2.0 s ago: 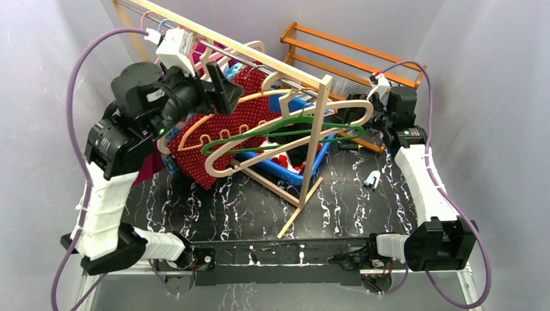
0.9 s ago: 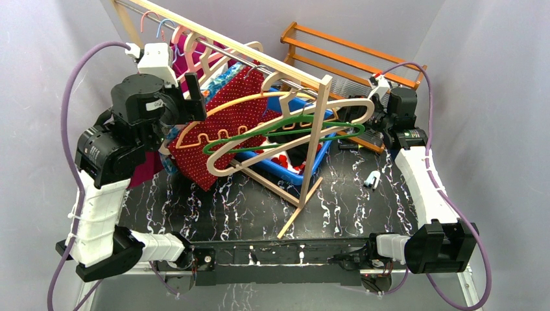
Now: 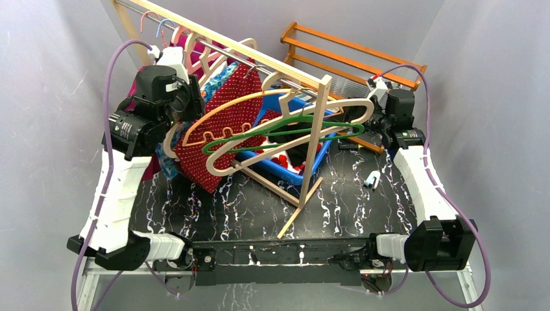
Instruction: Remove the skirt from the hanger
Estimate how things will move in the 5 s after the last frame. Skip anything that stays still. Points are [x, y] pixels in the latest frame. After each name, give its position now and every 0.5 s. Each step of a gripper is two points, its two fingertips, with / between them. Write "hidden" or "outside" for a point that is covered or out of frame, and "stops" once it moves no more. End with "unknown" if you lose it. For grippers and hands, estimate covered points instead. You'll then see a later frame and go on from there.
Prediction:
red polka-dot skirt: [222, 126] [224, 128] [227, 130] [234, 131] [238, 135] [241, 137] [249, 130] [257, 130] [259, 132] [268, 121] [269, 129]
cream plastic hanger: [212, 93] [217, 95] [221, 98] [224, 95] [227, 95] [229, 94] [236, 89] [245, 87] [249, 85] [255, 77] [255, 85]
light wooden clothes rack: [238, 107] [238, 107] [238, 107] [238, 107] [238, 107] [239, 106] [243, 99] stops
robot's left gripper: [193, 104]/[203, 104] [199, 105]/[208, 105] [200, 110]/[212, 110] [205, 112]/[215, 111] [214, 120]/[215, 120] [218, 110]/[218, 110] [230, 95]/[230, 95] [228, 102]/[228, 102] [234, 94]/[234, 94] [240, 90]/[240, 90] [242, 104]/[242, 104]

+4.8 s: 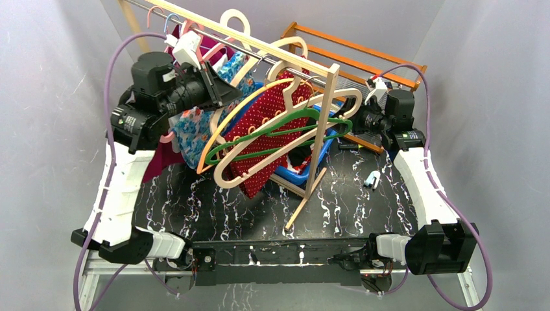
orange wavy hanger: [258, 114] [260, 110] stops
green hanger: [284, 132] [281, 131] [279, 129] [285, 124] [294, 121] stops
beige plastic hanger: [288, 131] [290, 130] [294, 127] [305, 119] [308, 117] [301, 120] stops
robot's left gripper: [241, 93]/[241, 93] [242, 103]/[242, 103] [243, 96]/[243, 96] [244, 95]/[244, 95] [250, 99]/[250, 99] [249, 102]/[249, 102] [246, 100]/[247, 100] [245, 96]/[245, 96] [245, 97]/[245, 97] [245, 97]/[245, 97] [225, 102]/[225, 102]
robot's right gripper: [324, 121]/[342, 121] [320, 120]/[333, 122] [304, 128]/[309, 131] [312, 119]/[316, 123] [330, 105]/[334, 114] [334, 89]/[336, 105] [352, 88]/[353, 104] [336, 116]/[336, 122] [306, 120]/[306, 126] [296, 119]/[296, 123] [316, 121]/[316, 121]

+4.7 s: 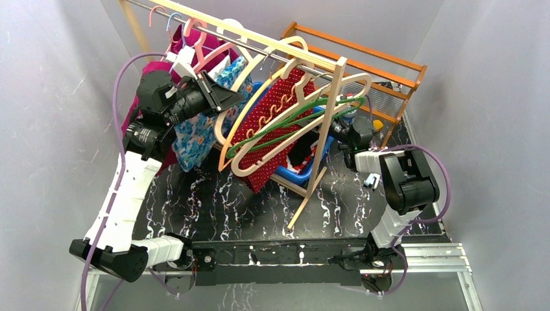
red polka-dot skirt: [274, 129] [280, 137] [285, 145] [291, 154] [289, 155] [287, 155] [289, 154] [292, 150] [297, 139] [303, 116] [302, 112]
cream plastic hanger: [257, 83] [241, 82] [224, 80] [208, 79] [210, 81] stops
green hanger: [298, 120] [295, 121] [291, 123] [287, 124] [289, 124] [291, 125] stops
robot's left gripper: [242, 96]/[242, 96] [216, 104]/[216, 104] [195, 95]/[195, 95] [194, 96]/[194, 96] [198, 101]/[198, 101] [200, 102]/[200, 102] [201, 103]/[201, 103] stops
robot's right gripper: [297, 122]/[297, 122] [330, 118]/[330, 118] [360, 121]/[360, 121] [354, 97]/[354, 97] [330, 114]/[330, 114] [313, 138]/[316, 140] [301, 148]/[316, 142] [311, 134]/[314, 133] [320, 106]/[320, 106] [320, 69]/[320, 69] [313, 48]/[313, 48]

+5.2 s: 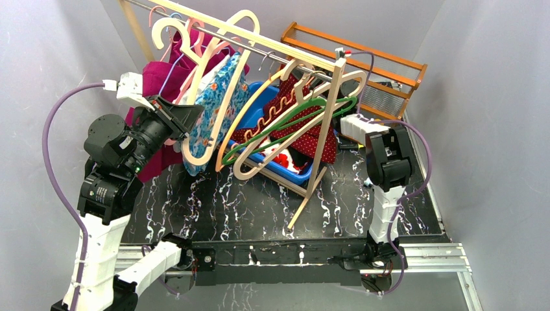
red polka-dot skirt: [301, 116] [293, 130] [290, 130] [286, 125] [279, 115] [277, 113] [276, 113] [274, 114] stops
cream plastic hanger: [213, 82] [215, 82] [219, 85] [224, 88] [226, 90] stops
blue plastic bin: [284, 133] [284, 133] [284, 133] [282, 132] [271, 125] [266, 121] stops
robot's left gripper: [201, 106]/[201, 106] [202, 106]/[202, 106] [205, 106]/[205, 106] [210, 107]/[210, 107] [214, 108]/[214, 108] [213, 110]/[213, 110] stops
robot's right gripper: [291, 67]/[291, 67] [293, 102]/[293, 103] [311, 113]/[318, 118] [308, 140]/[310, 141] [284, 119]/[286, 121] [288, 124]/[297, 128] [308, 131]/[319, 137] [304, 132]/[304, 132] [286, 126]/[286, 126] [311, 124]/[314, 126] [302, 137]/[311, 141]

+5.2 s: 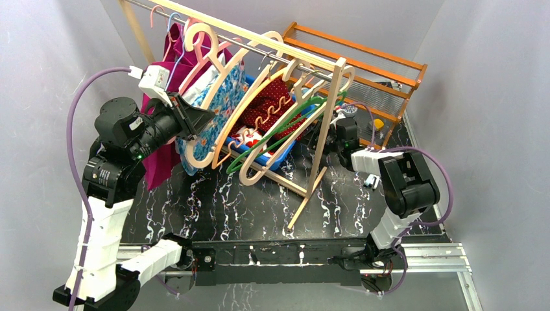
red polka-dot skirt: [272, 109] [272, 109] [272, 109] [280, 120] [292, 125] [296, 125] [284, 128] stops
cream plastic hanger: [227, 93] [227, 93] [227, 93] [226, 92] [227, 89] [227, 89] [227, 89] [229, 85] [224, 105] [246, 114] [256, 109]
blue plastic bin: [264, 119] [264, 119] [264, 119] [275, 126] [284, 134] stops
robot's left gripper: [213, 113]/[213, 113] [213, 113]/[213, 113] [212, 113]/[212, 113] [210, 113]/[211, 113] [211, 111]/[212, 111] [213, 111]/[213, 111] [212, 111]/[213, 111] [214, 109]/[214, 109] [211, 130]/[211, 130] [233, 128]/[233, 128] [240, 103]/[240, 103]
robot's right gripper: [299, 140]/[309, 145] [302, 126]/[314, 133] [291, 125]/[301, 131] [323, 135]/[329, 138] [334, 137]/[354, 142] [314, 126]/[323, 129] [290, 136]/[299, 140] [320, 122]/[339, 127] [330, 131]/[351, 136] [335, 121]/[357, 125] [336, 120]/[359, 123]

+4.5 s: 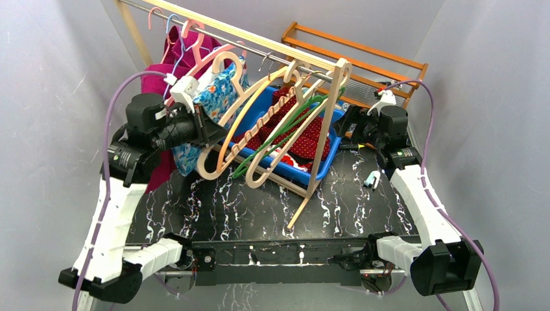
cream plastic hanger: [246, 114] [255, 109] [265, 104] [275, 98] [276, 99] [276, 98] [276, 102] [262, 122] [273, 108] [260, 120] [266, 113]
orange wavy hanger: [260, 110] [265, 116] [269, 121] [273, 127] [275, 129] [278, 134] [278, 142] stops
green hanger: [291, 125] [291, 128] [291, 130] [290, 133] [291, 135] [296, 138] [297, 144] [297, 146] stops
beige plastic hanger: [300, 119] [300, 121] [299, 124] [299, 126] [300, 128] [307, 129] [308, 134] [306, 136] stops
robot's left gripper: [228, 132]/[228, 132] [239, 113]/[239, 113] [243, 93]/[243, 93] [243, 112]/[243, 112] [248, 116]/[248, 116] [247, 117]/[247, 117] [244, 120]/[244, 120] [245, 128]/[245, 128] [241, 135]/[244, 136] [244, 131]/[248, 135] [194, 102]/[217, 110]

